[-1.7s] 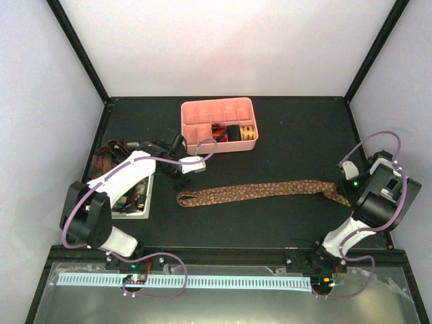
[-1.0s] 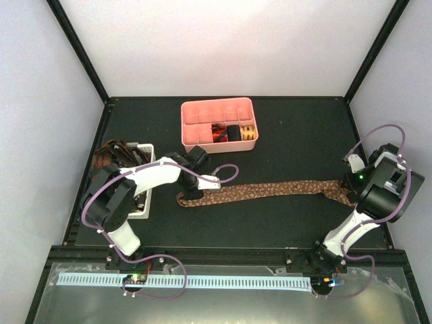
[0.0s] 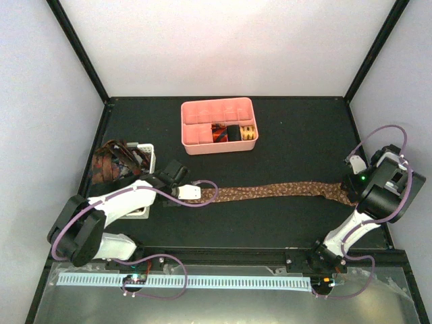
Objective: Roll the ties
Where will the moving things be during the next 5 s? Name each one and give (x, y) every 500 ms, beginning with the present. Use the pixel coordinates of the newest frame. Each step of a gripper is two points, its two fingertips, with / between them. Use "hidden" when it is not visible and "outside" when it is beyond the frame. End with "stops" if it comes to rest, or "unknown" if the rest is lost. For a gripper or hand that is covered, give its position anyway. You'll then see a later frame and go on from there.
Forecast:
brown floral tie: (269, 191) (269, 191) (268, 192) (271, 193) (281, 192) (288, 192) stops
left gripper: (173, 205)/(178, 201) (173, 205)/(178, 201) (175, 202)/(180, 197) (179, 202)/(186, 197) (191, 208)/(201, 202) (197, 210)/(208, 204) (198, 205)/(204, 201) (190, 209)/(201, 203) (175, 179)/(189, 162) (177, 200)/(193, 189) (183, 215)/(195, 206)
right gripper: (346, 189)/(352, 199) (344, 191)/(351, 200) (348, 189)/(354, 197) (350, 184)/(357, 192) (348, 174)/(355, 183) (328, 177)/(338, 184) (281, 203)/(292, 203) (269, 204)/(281, 206) (257, 202)/(267, 203) stops

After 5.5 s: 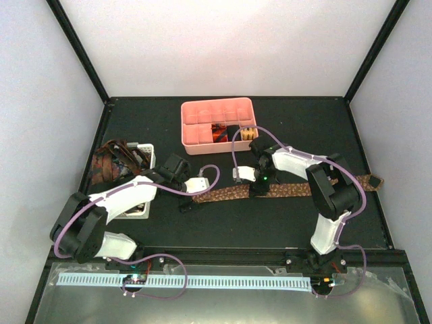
white basket of ties: (120, 179) (120, 179) (120, 179) (120, 179) (120, 179) (116, 179) (102, 179) stops
left gripper: (184, 212)/(194, 205) (184, 208)/(196, 203) (183, 210)/(195, 203) (181, 208)/(192, 201) (178, 206)/(190, 199) (160, 206)/(171, 200) (143, 205)/(152, 200) (170, 206)/(182, 200) (187, 204)/(199, 199) stops
right gripper: (251, 194)/(262, 195) (255, 199)/(267, 200) (255, 199)/(267, 200) (256, 198)/(267, 199) (257, 196)/(268, 198) (261, 185)/(274, 191) (262, 170)/(275, 179) (251, 178)/(265, 184) (262, 192)/(274, 194) (264, 196)/(276, 197) (261, 195)/(272, 197)

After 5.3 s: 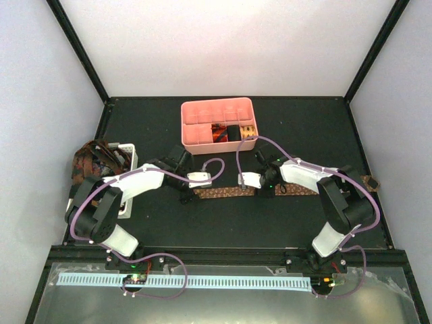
left gripper: (184, 203)/(196, 198) (180, 205)/(191, 199) (179, 204)/(190, 199) (178, 204)/(190, 198) (186, 200)/(196, 195) (191, 198)/(202, 193) (193, 196)/(204, 191) (194, 196)/(205, 190) (193, 201)/(204, 195) (196, 205)/(208, 199) (200, 202)/(211, 197)
right gripper: (259, 195)/(270, 196) (250, 190)/(263, 194) (231, 189)/(243, 193) (214, 190)/(226, 194) (210, 191)/(221, 194) (213, 188)/(223, 191) (214, 186)/(224, 189) (213, 187)/(223, 189) (217, 187)/(226, 190) (222, 189)/(231, 192) (225, 189)/(234, 193)

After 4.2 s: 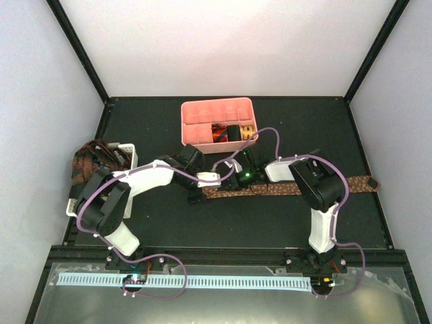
left gripper: (192, 204)/(204, 198) (199, 205)/(211, 200) (200, 201)/(212, 196) (194, 200)/(205, 195) (200, 197)/(211, 192) (208, 196)/(220, 190) stops
right gripper: (219, 188)/(228, 190) (224, 189)/(232, 193) (226, 189)/(235, 192) (223, 190)/(234, 192) (224, 190)/(234, 192) (226, 189)/(235, 192) (234, 185)/(241, 189) (234, 187)/(242, 191) stops

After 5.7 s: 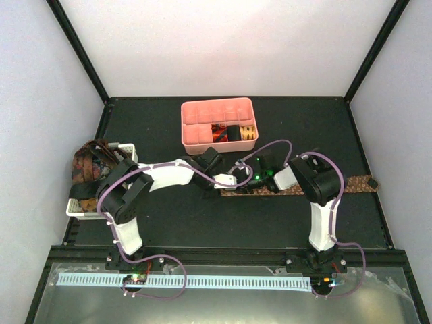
left gripper: (208, 198)/(219, 194) (206, 199)/(218, 195) (204, 200)/(216, 196) (203, 201)/(214, 196) (205, 198)/(216, 194) (204, 200)/(216, 195) (205, 198)/(217, 194) (204, 199)/(215, 194) (204, 198)/(216, 193) (211, 195)/(223, 191) (216, 194)/(228, 190)

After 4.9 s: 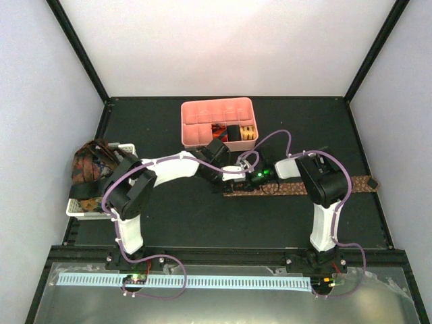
left gripper: (217, 193)/(228, 189) (216, 196)/(229, 192) (219, 195)/(231, 191) (219, 194)/(231, 190) (219, 195)/(231, 190) (211, 201)/(222, 193) (214, 203)/(225, 195) stops

